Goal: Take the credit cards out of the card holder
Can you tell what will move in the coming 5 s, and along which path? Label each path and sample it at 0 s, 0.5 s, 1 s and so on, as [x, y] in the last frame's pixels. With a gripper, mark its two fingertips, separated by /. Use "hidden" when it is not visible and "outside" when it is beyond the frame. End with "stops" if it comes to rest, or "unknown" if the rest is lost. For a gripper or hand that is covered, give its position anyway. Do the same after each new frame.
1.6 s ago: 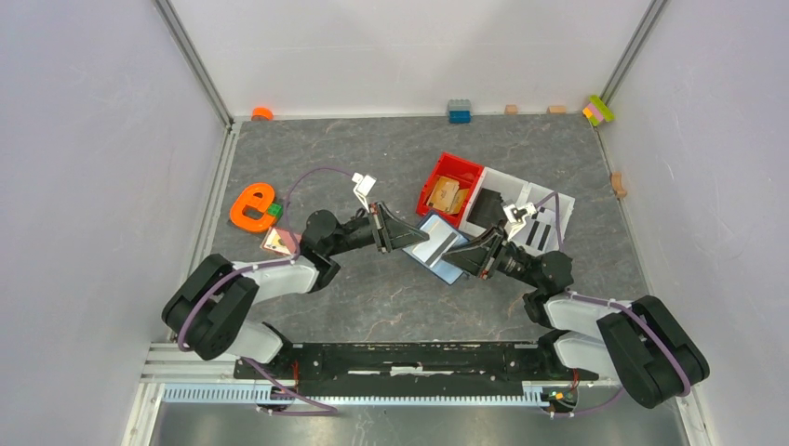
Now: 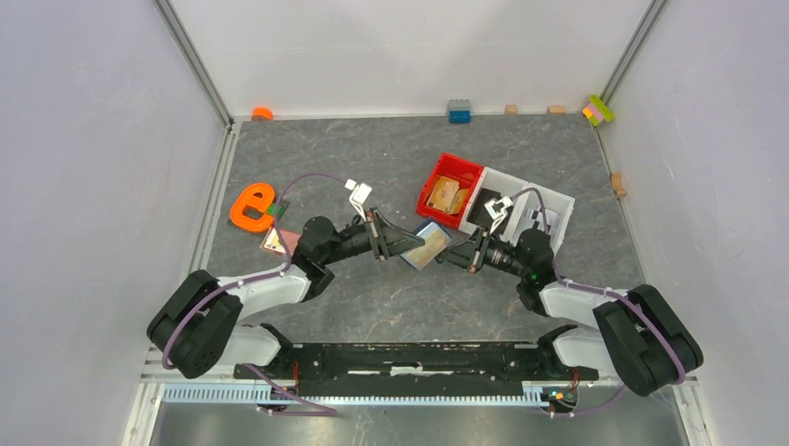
blue card holder: [428, 246] [430, 255] [433, 264] stops
silver card with dark stripe: [427, 248] [433, 274] [439, 301] [439, 302] [439, 302] [439, 302] [439, 302] [439, 298] [429, 276] hidden [534, 234]
robot's right gripper: [437, 252]/[437, 252] [435, 250]/[435, 250] [434, 254]/[434, 254] [424, 253]/[446, 246] [433, 292]/[463, 281] [419, 296]/[451, 286] [423, 292]/[446, 286] [428, 291]/[448, 285] [427, 251]/[448, 247] [516, 202]/[538, 208] [535, 210]/[556, 216]

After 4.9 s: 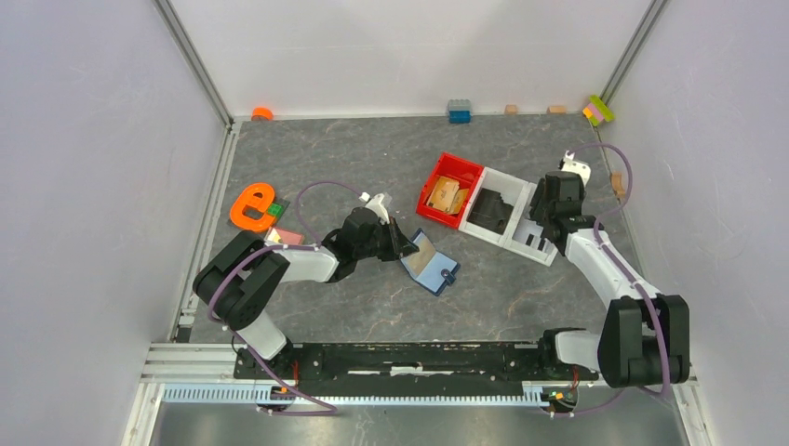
robot's right gripper: [537, 210]/[557, 216] [528, 212]/[554, 220] [511, 203]/[539, 210] [449, 234]/[474, 229] [435, 245]/[453, 238] [431, 247]/[441, 243] [431, 253]/[431, 253] [425, 257]/[425, 257] stops

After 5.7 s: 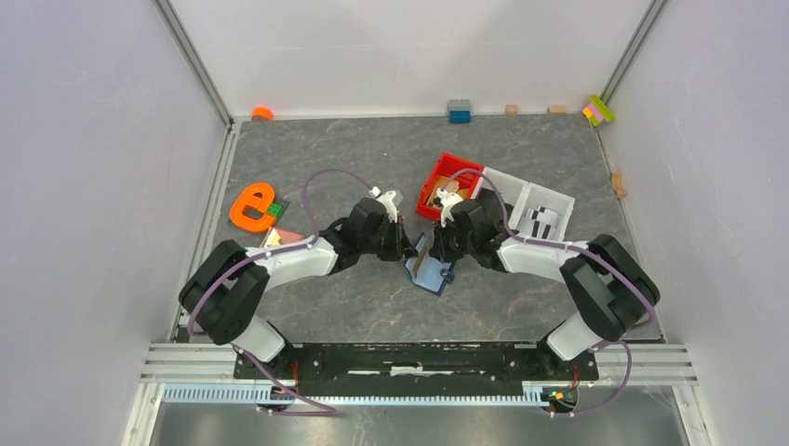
blue card holder: [428, 265] [418, 256] [411, 253] [411, 252] [411, 252] [409, 248] [410, 243] stops
gold card with dark stripe: [422, 257] [417, 254] [413, 255] [414, 255] [415, 254] [414, 251] [417, 246] stops
robot's left gripper: [417, 254]/[417, 254] [405, 245]/[405, 245] [397, 243]/[397, 243] [397, 243]/[397, 243] [392, 253]/[406, 251] [401, 253]/[401, 253] [402, 243]/[402, 243] [407, 238]/[407, 238] [400, 236]/[403, 237] [369, 231]/[380, 229] [396, 239]/[402, 240]
robot's right gripper: [431, 252]/[432, 252] [430, 249]/[432, 248] [434, 248]/[443, 245] [420, 254]/[425, 251] [416, 260]/[420, 258] [427, 243]/[437, 238] [421, 246]/[446, 235] [421, 246]/[436, 236] [424, 242]/[425, 240] stops

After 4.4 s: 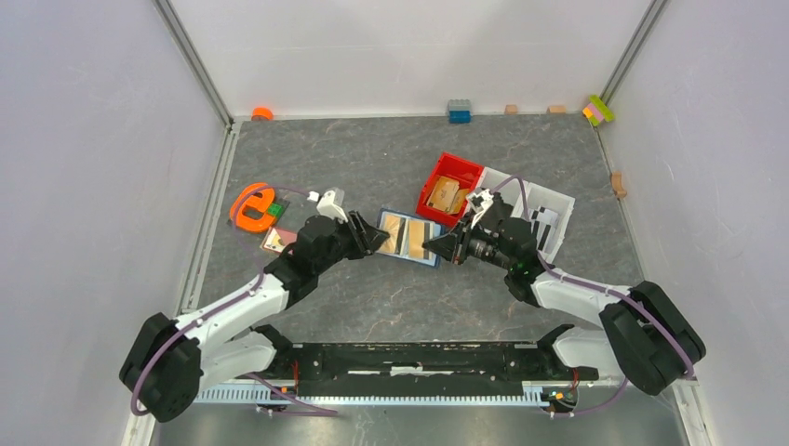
robot's left gripper: [374, 234]/[385, 232] [388, 234]/[395, 235] [407, 242]/[413, 244] [403, 235]/[413, 239] [412, 236]/[416, 238] [412, 237]/[412, 237] [404, 234]/[404, 234] [408, 238]/[408, 238] [413, 239]/[413, 239] stops
robot's right gripper: [425, 243]/[426, 241] [427, 244]/[429, 243] [422, 247]/[423, 246] [421, 248]/[422, 247] [422, 248]/[422, 247] [425, 247]/[425, 246] [429, 244]/[430, 243] [429, 247]/[430, 242] [422, 252]/[424, 249] [418, 257]/[420, 251] [417, 257]/[419, 253]

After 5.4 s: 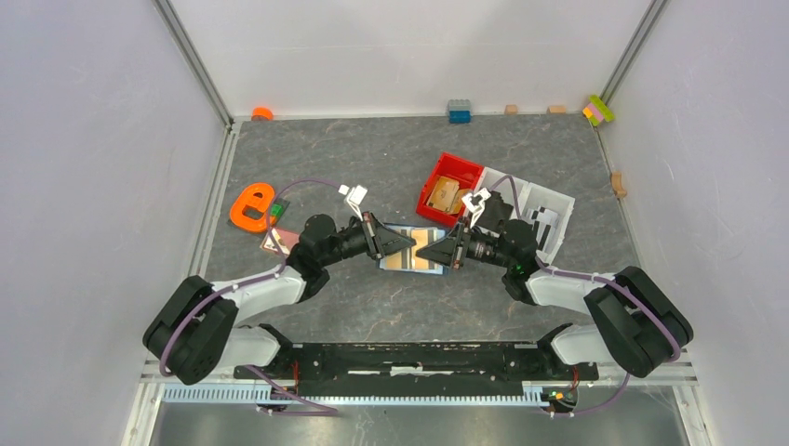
blue card holder: [412, 249] [413, 246] [414, 246] [415, 246] [416, 246] [422, 244] [425, 244] [430, 242] [443, 246] [453, 257] [459, 260]
gold card with dark stripe: [423, 249] [420, 244] [422, 245] [424, 245] [424, 245] [423, 243] [420, 243] [417, 240] [408, 233] [432, 203] [449, 176]
robot's left gripper: [414, 239]/[414, 239] [409, 236]/[409, 236] [414, 238]/[414, 238] [415, 235]/[415, 235] [416, 238]/[416, 238] [411, 234]/[411, 234] [416, 239]/[417, 240] [417, 240]/[417, 240] [403, 231]/[403, 231] [425, 197]/[425, 197] [447, 170]/[447, 170]
robot's right gripper: [417, 252]/[418, 251] [419, 250]/[419, 249] [419, 251]/[420, 250] [422, 249]/[423, 248] [422, 250]/[422, 249] [428, 246]/[429, 245] [429, 246]/[429, 245] [430, 246]/[430, 245] [445, 246]/[446, 246] [457, 260]/[459, 260] [463, 260]/[465, 260]

